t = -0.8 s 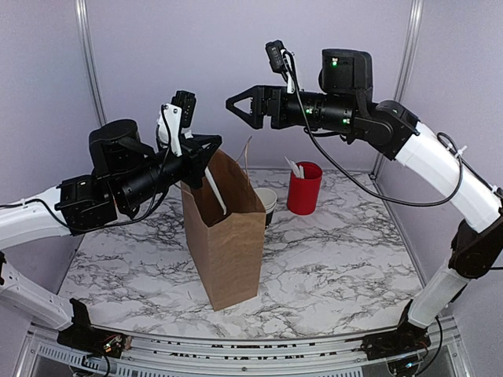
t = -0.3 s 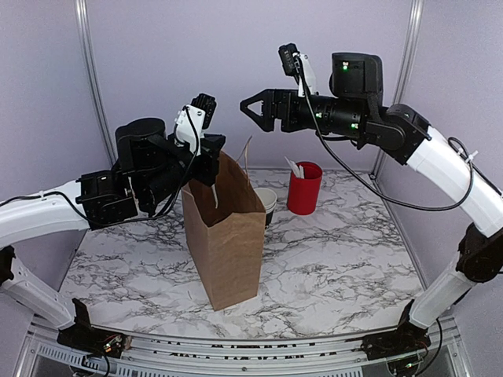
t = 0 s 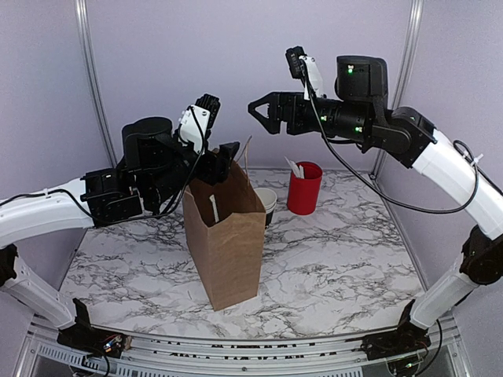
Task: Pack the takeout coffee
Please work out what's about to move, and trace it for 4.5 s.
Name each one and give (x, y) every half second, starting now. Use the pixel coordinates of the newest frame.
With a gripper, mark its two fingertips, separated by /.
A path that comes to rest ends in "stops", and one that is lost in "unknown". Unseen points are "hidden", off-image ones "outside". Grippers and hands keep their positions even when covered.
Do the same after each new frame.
white wrapped straw: (219, 229) (222, 217) stops
robot's left gripper: (210, 134)/(238, 146) (188, 116)/(228, 124) (135, 112)/(166, 101) (112, 164)/(139, 152) (118, 181)/(145, 171) (114, 194)/(142, 191) (93, 213)/(122, 209) stops
robot's right gripper: (251, 107)/(281, 105) (260, 114)/(293, 111) (313, 129)/(345, 133) (351, 175)/(380, 182) (380, 202)/(408, 209) (386, 213)/(413, 222) (375, 204)/(403, 208) stops

